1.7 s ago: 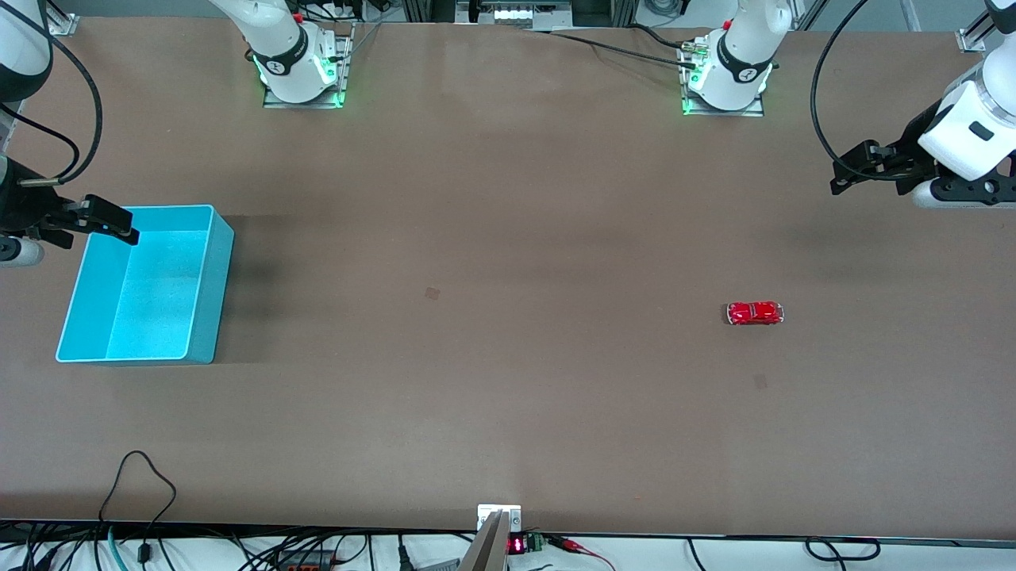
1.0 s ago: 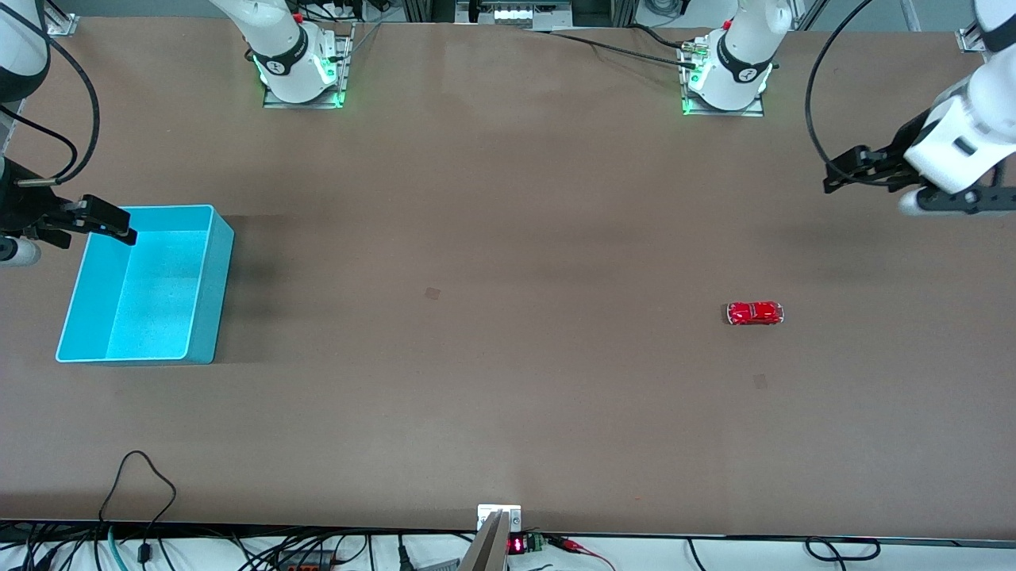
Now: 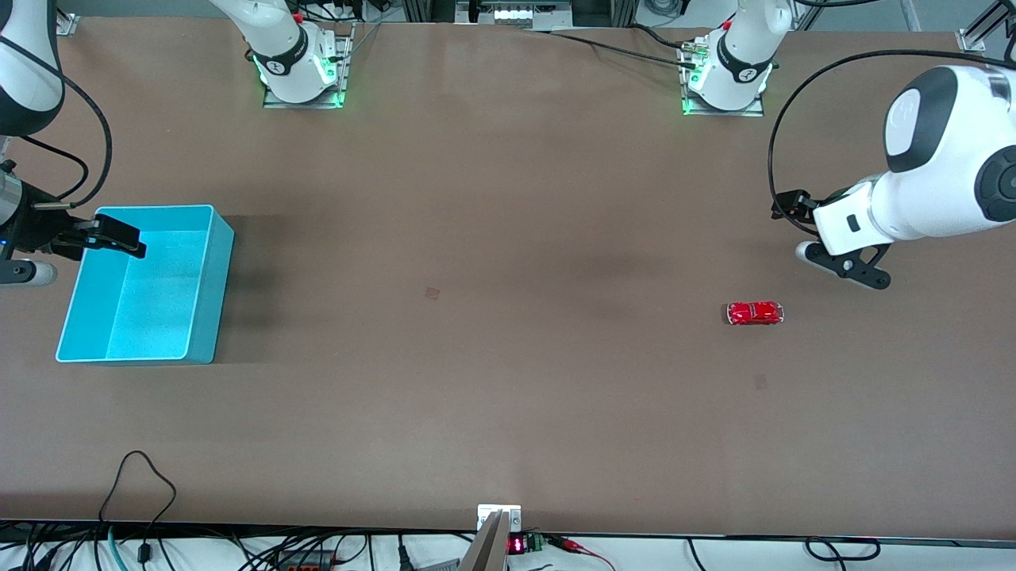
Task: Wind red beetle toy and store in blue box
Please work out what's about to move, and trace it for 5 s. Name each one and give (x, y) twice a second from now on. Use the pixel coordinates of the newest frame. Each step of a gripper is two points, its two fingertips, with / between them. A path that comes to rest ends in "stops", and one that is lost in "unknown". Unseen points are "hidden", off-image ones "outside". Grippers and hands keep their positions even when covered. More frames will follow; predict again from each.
red beetle toy car: (754, 314) (754, 314) (754, 314) (754, 314) (754, 314) (754, 314) (754, 314) (754, 314) (778, 313) (804, 313) (821, 312)
robot's left gripper: (777, 214)/(823, 234) (769, 237)/(799, 275) (769, 262)/(783, 304) (767, 281)/(773, 322) (760, 288)/(766, 327) (755, 290)/(760, 324) (759, 299)/(763, 323) (759, 302)/(763, 321) (764, 302)/(768, 321) (796, 302)/(799, 320) (833, 302)/(836, 321)
robot's right gripper: (84, 254)/(141, 252) (86, 254)/(142, 253) (101, 248)/(155, 246) (104, 242)/(157, 240) (109, 240)/(162, 237) stops

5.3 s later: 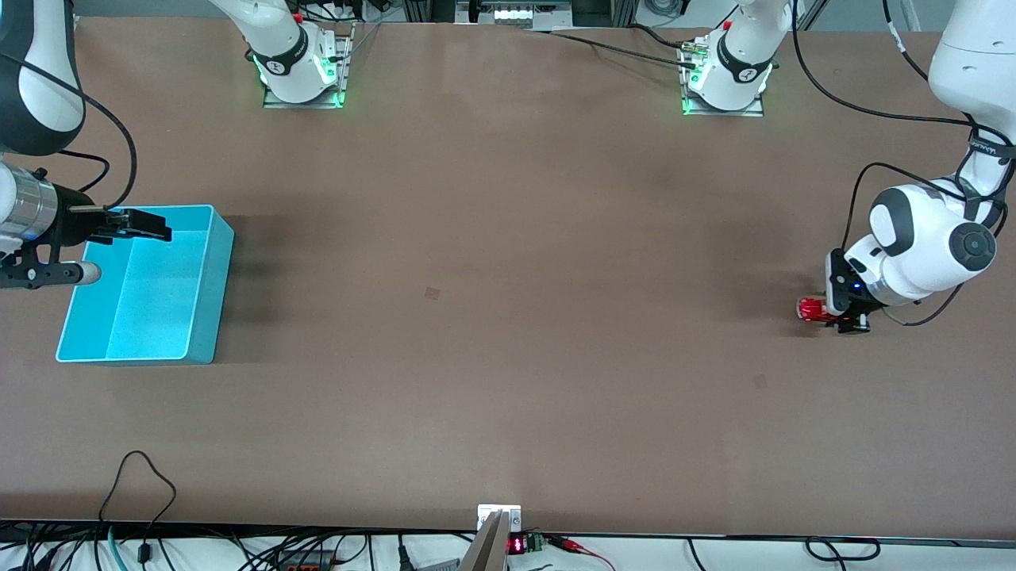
red beetle toy car: (824, 311) (713, 299) (515, 280) (418, 269) (329, 258) (264, 251) (264, 251) (264, 251) (264, 251) (264, 251) (257, 263)
robot's left gripper: (828, 295)/(830, 323) (837, 286)/(838, 328) (816, 289)/(834, 334) (800, 304)/(844, 339) (833, 310)/(889, 320) (864, 258)/(924, 257) (869, 245)/(929, 243) (863, 232)/(923, 231) (865, 223)/(925, 221) stops
robot's right gripper: (114, 238)/(167, 235) (114, 238)/(167, 235) (113, 238)/(167, 235) (116, 236)/(169, 233) (126, 235)/(179, 231) (203, 241)/(250, 231) (241, 231)/(280, 210) (248, 256)/(268, 221) (257, 267)/(270, 230) (262, 266)/(271, 236) (260, 268)/(266, 250)

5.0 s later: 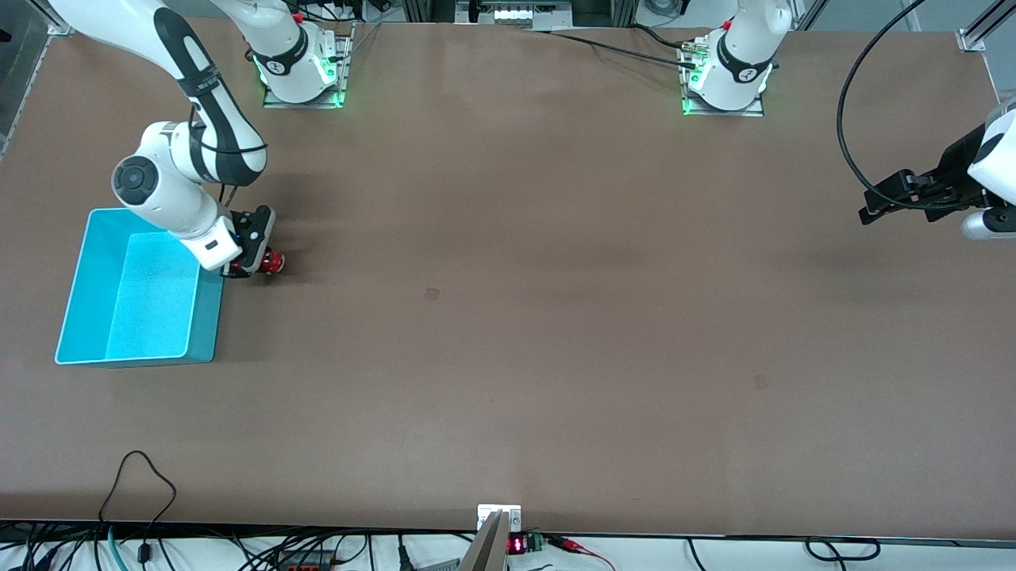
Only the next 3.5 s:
red beetle toy car: (257, 263) (227, 263) (161, 262) (143, 250) (154, 252) (173, 258) stops
robot's right gripper: (258, 269)/(265, 252) (220, 274)/(232, 256) (143, 271)/(164, 259) (130, 258)/(151, 258) (142, 263)/(161, 264) (152, 264)/(175, 266) (111, 271)/(154, 273) (56, 263)/(109, 259)

